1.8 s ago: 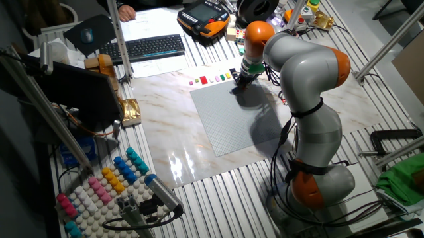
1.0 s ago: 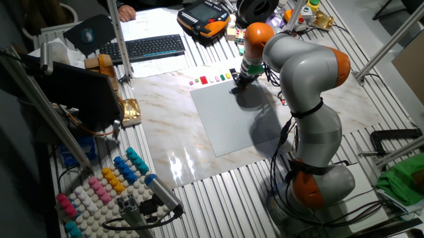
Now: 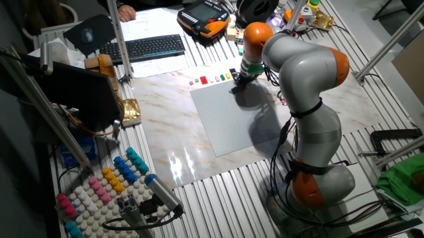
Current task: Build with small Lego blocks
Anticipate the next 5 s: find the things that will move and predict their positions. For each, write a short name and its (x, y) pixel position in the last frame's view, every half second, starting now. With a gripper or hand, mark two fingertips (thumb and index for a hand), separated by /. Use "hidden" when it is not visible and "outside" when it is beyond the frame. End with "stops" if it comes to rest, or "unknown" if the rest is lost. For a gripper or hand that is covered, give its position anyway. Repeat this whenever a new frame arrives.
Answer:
red Lego brick: (242, 85) (242, 85) (242, 85) (242, 85) (242, 85) (242, 84) (239, 85) (236, 86) stops

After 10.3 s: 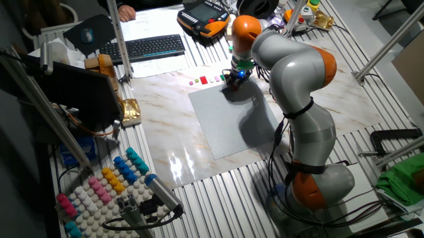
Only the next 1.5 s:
robot gripper: (229, 86)/(238, 83) (237, 82)/(246, 79) (246, 81)/(254, 78) (249, 79)/(257, 77)
human hand: (134, 16)/(130, 19) (134, 16)/(130, 19) (136, 15)/(132, 19) (164, 34)/(161, 40)

